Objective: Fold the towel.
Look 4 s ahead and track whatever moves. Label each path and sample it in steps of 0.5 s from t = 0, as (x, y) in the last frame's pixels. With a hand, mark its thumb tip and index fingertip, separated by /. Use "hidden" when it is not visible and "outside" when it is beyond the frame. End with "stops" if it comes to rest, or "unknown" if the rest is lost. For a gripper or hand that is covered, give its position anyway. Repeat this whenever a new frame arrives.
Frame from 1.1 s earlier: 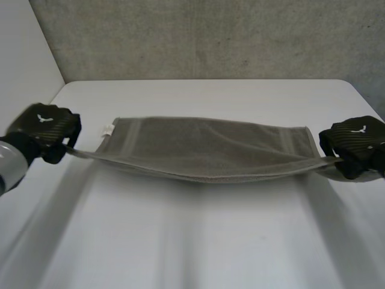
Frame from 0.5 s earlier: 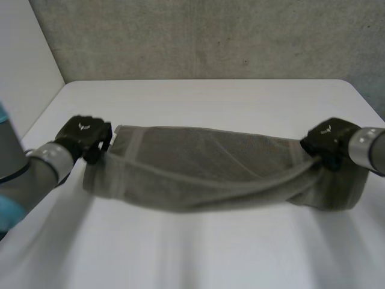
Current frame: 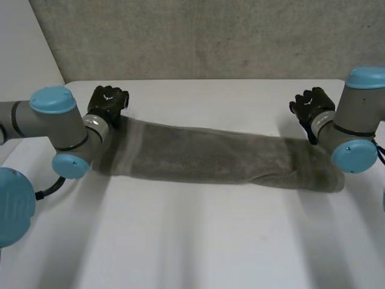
gray towel: (217, 157) (217, 157) (228, 160) (257, 166) (221, 164) (221, 164) (221, 161) (209, 166) (209, 166)
left hand: (118, 125)/(126, 102) (112, 147)/(120, 101) (108, 160)/(113, 105) (105, 159)/(109, 102) (109, 162)/(114, 106) (162, 159)/(174, 101) (146, 146)/(154, 82) (140, 139)/(146, 75) (189, 170)/(198, 114)
right hand: (313, 142)/(292, 108) (327, 177)/(307, 133) (342, 184)/(328, 147) (376, 135)/(371, 125) (166, 179)/(162, 169) (276, 210)/(260, 171) (217, 159)/(209, 148) (202, 152)/(188, 131) (241, 167)/(230, 116)

